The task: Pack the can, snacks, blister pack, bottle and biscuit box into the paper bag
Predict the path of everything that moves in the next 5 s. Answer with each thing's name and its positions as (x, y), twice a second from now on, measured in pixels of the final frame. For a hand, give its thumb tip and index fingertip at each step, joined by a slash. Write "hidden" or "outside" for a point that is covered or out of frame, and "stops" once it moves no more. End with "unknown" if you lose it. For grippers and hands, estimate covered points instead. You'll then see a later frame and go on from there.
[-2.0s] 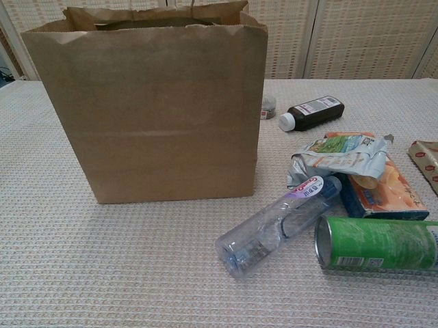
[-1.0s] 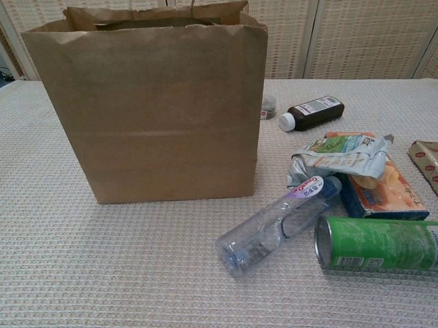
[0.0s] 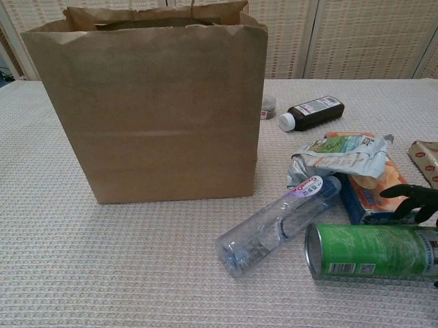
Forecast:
green chip can: (380, 251) (379, 248) (378, 250) (378, 253) (385, 220) (419, 19) hidden hidden (187, 6) (186, 9) (212, 11)
five-fingered robot hand: (434, 284)/(380, 194) (430, 282)/(374, 197) (421, 284)/(363, 201) (401, 291)/(351, 221) (395, 246)/(368, 192) outside outside outside outside outside outside

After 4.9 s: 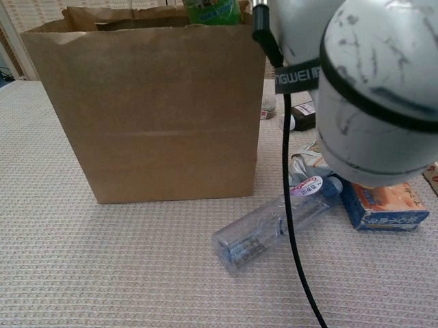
pale blue snack bag: (337, 158) (337, 158) (337, 158) (337, 159) (337, 165) (336, 168) (334, 168) (337, 169) (343, 149) (371, 44) hidden
clear plastic water bottle: (276, 222) (276, 222) (276, 222) (276, 222) (279, 225) (280, 226) (283, 229) (289, 237) stops
five-fingered robot hand: outside outside outside (356, 123)/(338, 51) (347, 154)/(333, 104) (325, 168)/(316, 123) (304, 172)/(300, 115) (314, 179)/(309, 140) (324, 155)/(321, 130) (353, 40)/(349, 29) outside

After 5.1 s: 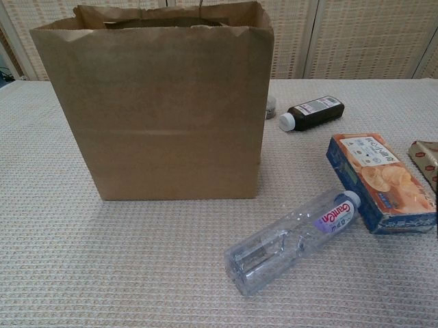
pale blue snack bag: hidden hidden (211, 8) (216, 15) (214, 19) hidden hidden hidden hidden hidden hidden
five-fingered robot hand: outside outside (202, 7)/(181, 0) (203, 18)/(188, 0) outside outside (400, 81)/(387, 21) outside outside outside outside

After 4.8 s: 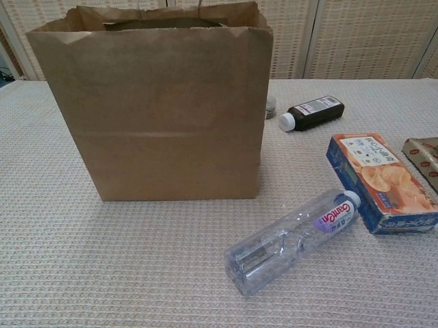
gold pack with red logos: (426, 159) (423, 155) (422, 142) hidden hidden hidden hidden (209, 14) hidden hidden hidden
five-fingered robot hand: outside outside (437, 153)/(430, 128) outside outside outside outside (212, 9)/(199, 2) (212, 12)/(205, 1) outside (368, 122)/(337, 51)

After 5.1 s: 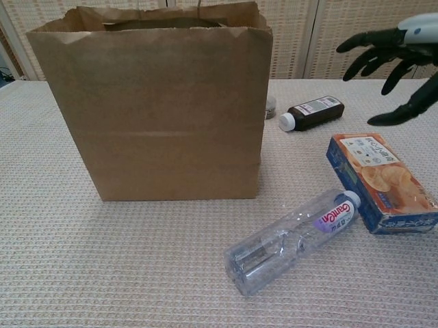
clear plastic water bottle: (291, 240) (291, 240) (291, 240) (291, 240) (299, 235) (331, 155) (371, 23) hidden (234, 4) (217, 8) (179, 16)
five-fingered robot hand: (368, 122)/(337, 51) (348, 199)/(290, 126) (326, 252)/(259, 179) (305, 275)/(241, 204) (288, 263)/(252, 215) (302, 174)/(287, 141) outside outside outside outside outside

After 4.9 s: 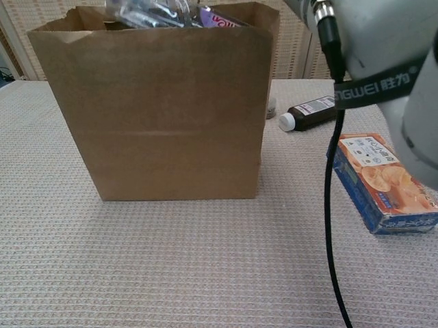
orange and blue biscuit box: (382, 184) (382, 184) (382, 184) (382, 184) (378, 183) (358, 180) (334, 177) (328, 176) stops
five-fingered robot hand: outside outside (373, 74)/(354, 38) (437, 161)/(413, 96) (437, 222)/(410, 182) (429, 214)/(392, 190) (401, 212)/(359, 201) (400, 175)/(353, 134) (375, 173)/(311, 117) (352, 200)/(283, 150) (350, 204)/(286, 156)

